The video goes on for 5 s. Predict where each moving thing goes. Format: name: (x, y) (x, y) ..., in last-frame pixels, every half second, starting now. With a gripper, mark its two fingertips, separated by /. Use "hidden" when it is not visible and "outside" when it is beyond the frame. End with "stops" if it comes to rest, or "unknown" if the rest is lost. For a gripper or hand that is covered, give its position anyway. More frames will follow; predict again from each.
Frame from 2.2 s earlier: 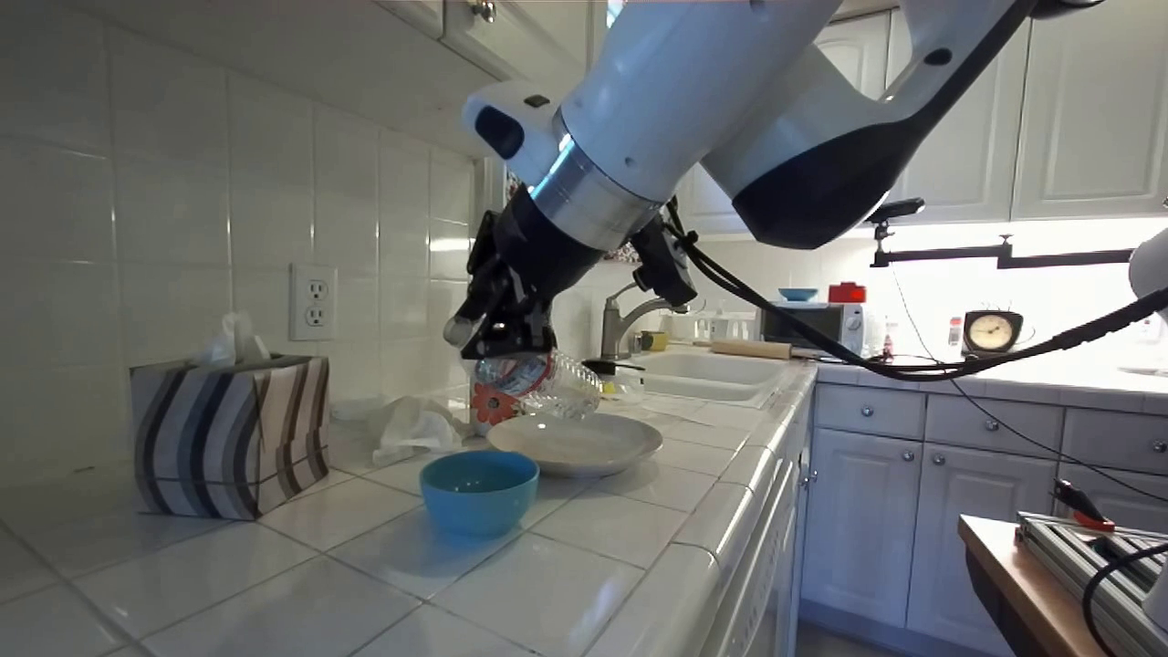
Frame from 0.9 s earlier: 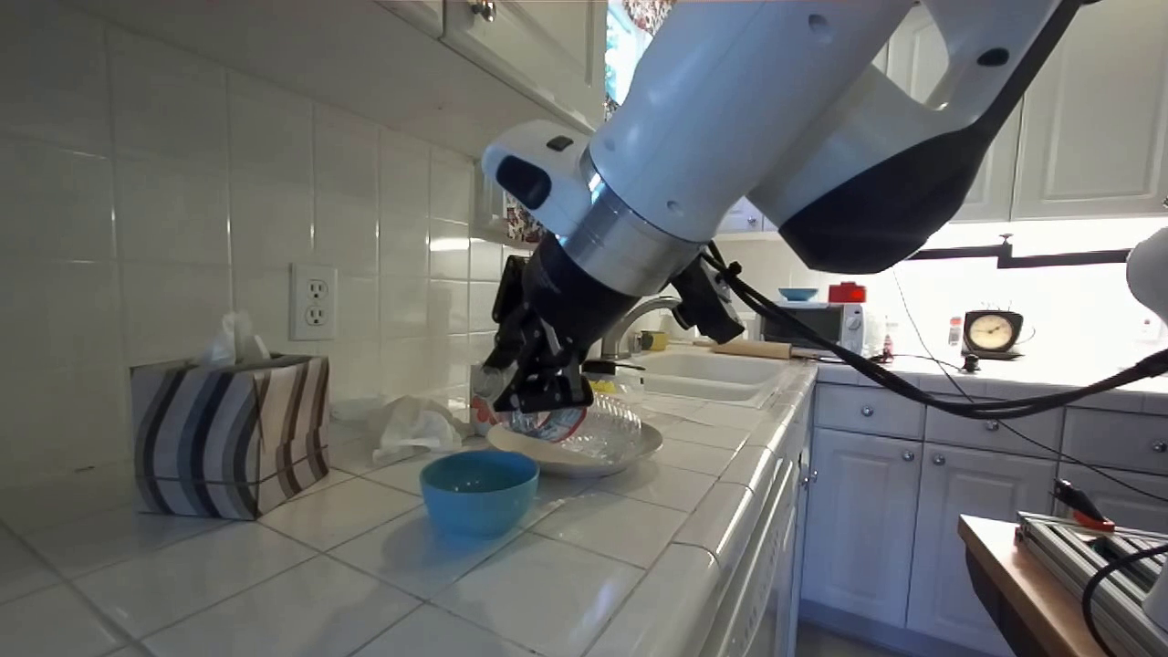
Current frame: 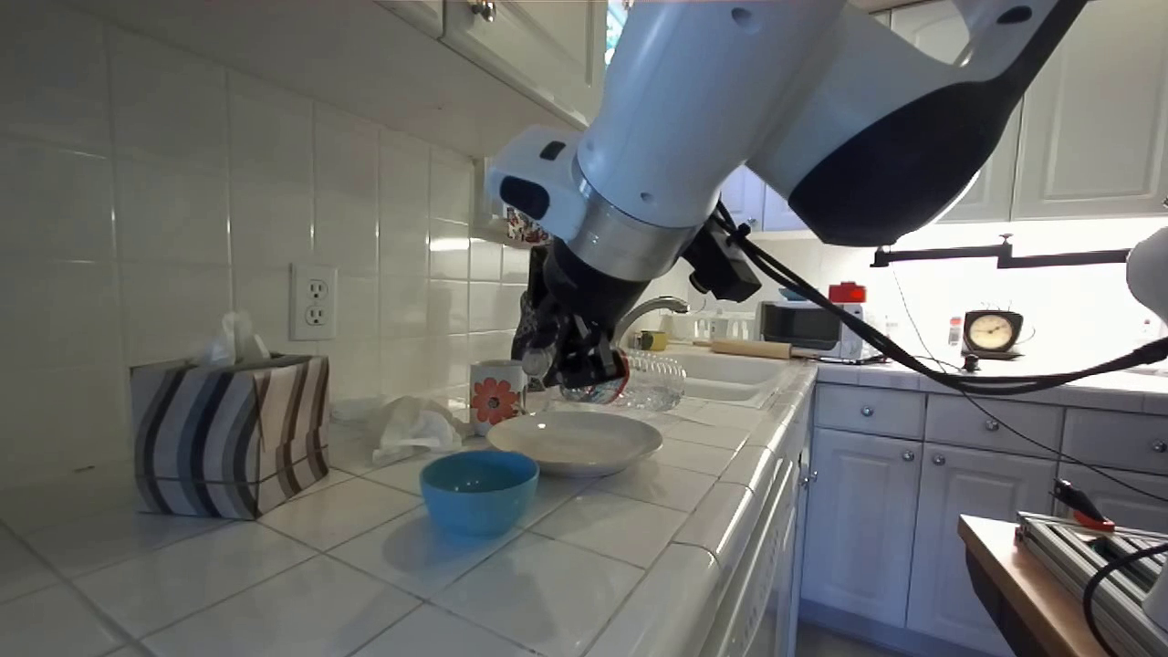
clear plastic water bottle: (613, 376) (604, 362) (602, 357) (608, 348) (612, 331) (611, 323) (603, 321) (588, 318) (571, 314) (562, 309) (563, 304)
gripper: (536, 352)/(549, 381) (526, 336)/(542, 364) (526, 339)/(545, 366) (536, 343)/(558, 368) (543, 328)/(567, 349) (536, 322)/(561, 342) (542, 325)/(567, 345) (526, 325)/(552, 342) (500, 327)/(528, 343) stops

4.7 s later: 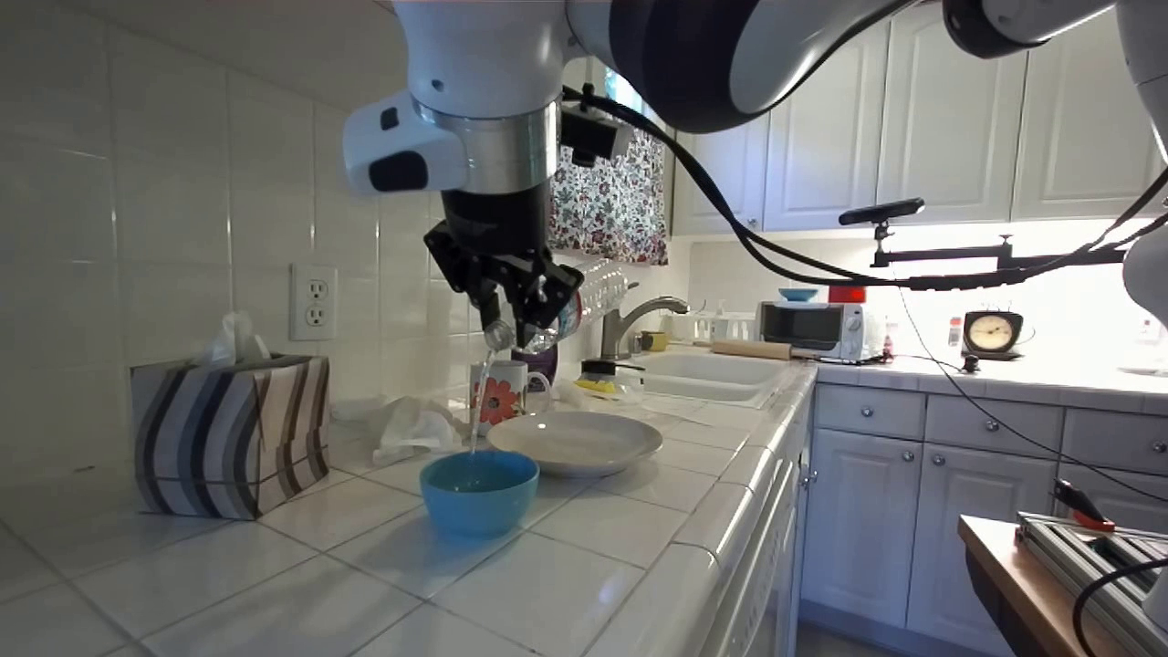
clear plastic water bottle: (560, 307) (566, 302) (572, 298) (574, 290) (571, 283) (562, 279) (551, 276) (550, 270) (550, 263) (549, 256) (548, 250)
gripper: (491, 324)/(521, 338) (495, 326)/(526, 338) (510, 327)/(543, 335) (521, 323)/(554, 328) (520, 319)/(554, 322) (504, 313)/(537, 315) (497, 313)/(531, 313) (495, 310)/(529, 307) (503, 306)/(537, 300) (508, 303)/(542, 295) (511, 296)/(544, 287)

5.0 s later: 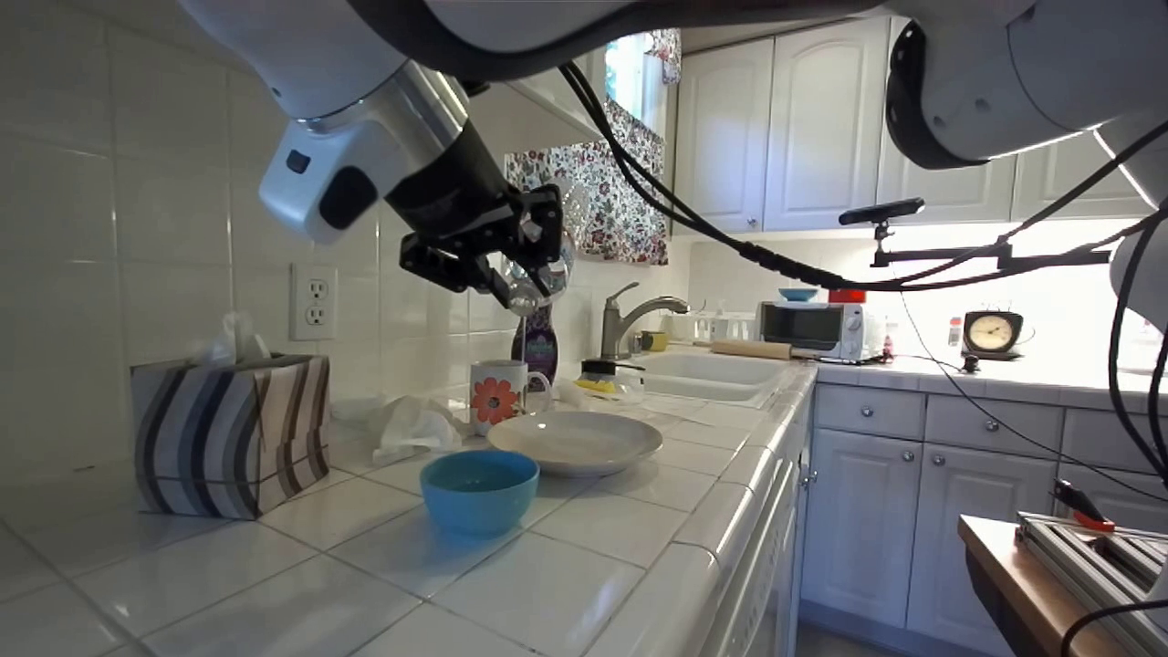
clear plastic water bottle: (548, 250) (545, 245) (542, 240) (535, 233) (524, 227) (513, 221) (491, 222) (455, 251) (417, 301) (389, 342) (373, 334)
gripper: (511, 296)/(544, 287) (509, 292)/(542, 282) (509, 286)/(542, 275) (501, 279)/(534, 268) (498, 277)/(530, 266) (477, 268)/(510, 260) (438, 262)/(473, 261) (379, 284)/(417, 293) (319, 313)/(349, 337) (292, 329)/(307, 362) (278, 309)/(288, 343)

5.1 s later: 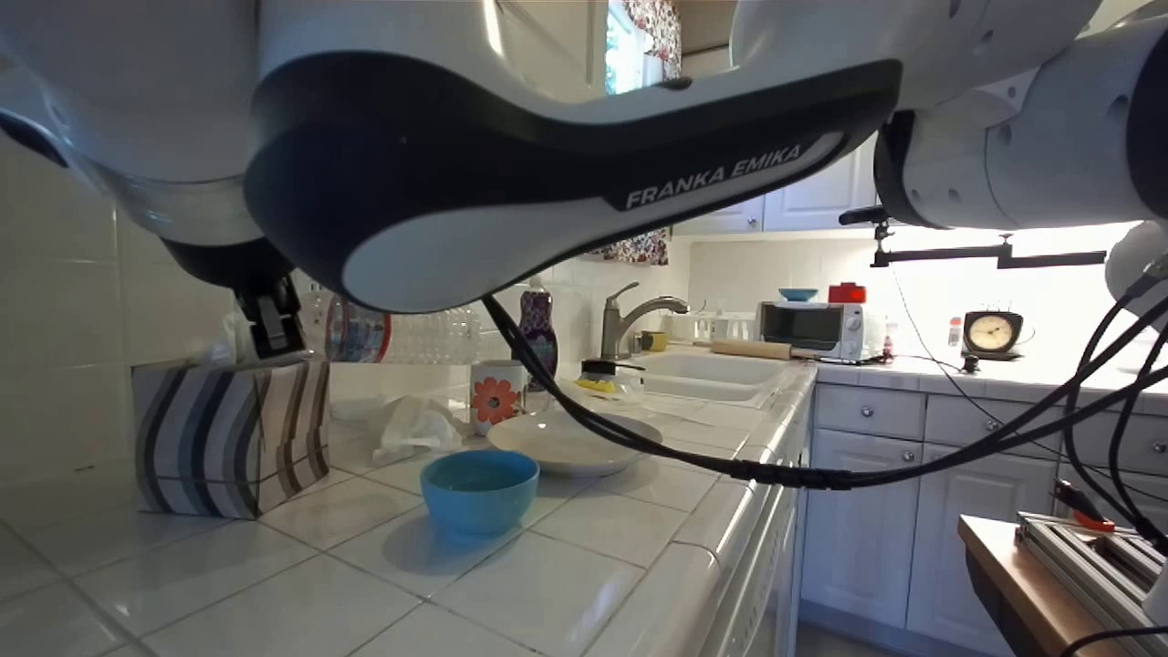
clear plastic water bottle: (370, 332) (352, 332) (356, 374) (373, 375) (434, 365) (475, 370) (487, 370) (481, 367) (470, 363) (450, 359) (425, 354)
gripper: (275, 305)/(285, 340) (246, 284)/(251, 321) (263, 304)/(254, 341) (299, 297)/(285, 332) (350, 276)/(333, 309) (408, 263)/(390, 293) (432, 261)/(415, 291) (421, 263)/(400, 290) (442, 244)/(414, 263) (471, 242)/(439, 249) (486, 259)/(455, 257)

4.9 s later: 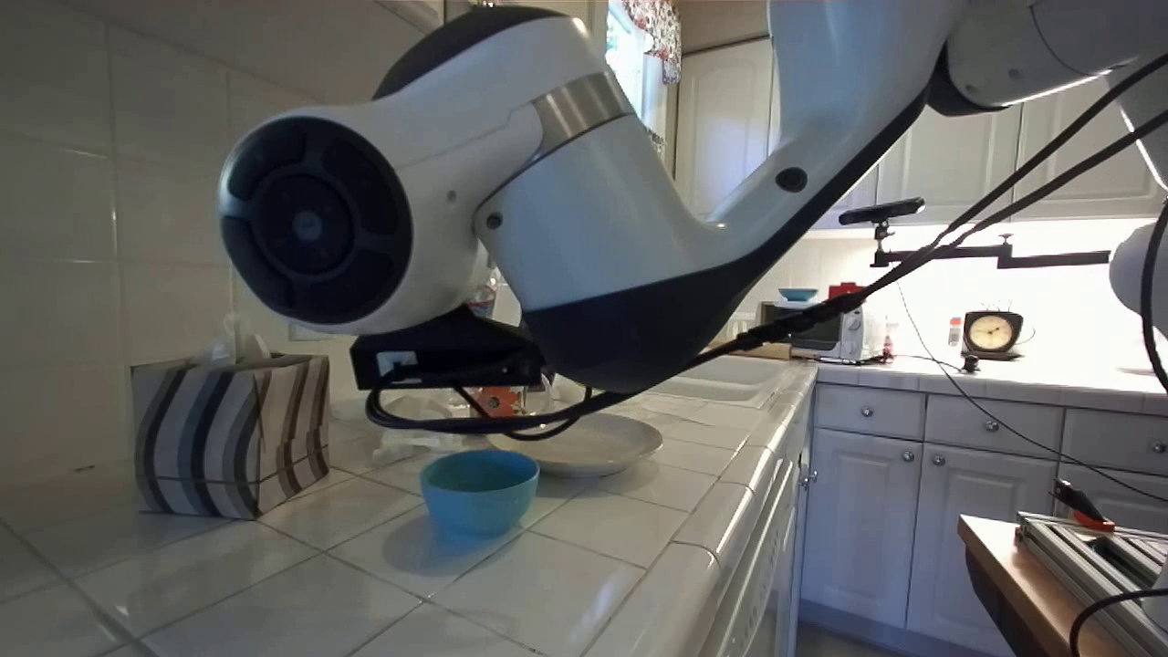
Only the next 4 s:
clear plastic water bottle: (431, 356) (408, 350) (384, 353) (387, 367) (399, 377) (400, 383) (401, 389) stops
gripper: (484, 255)/(452, 254) (460, 266)/(427, 264) (422, 256)/(387, 251) (420, 273)/(386, 272) (423, 278)/(390, 282) (412, 293)/(380, 299) (411, 308)/(376, 315) (429, 289)/(351, 306) (435, 264)/(344, 284)

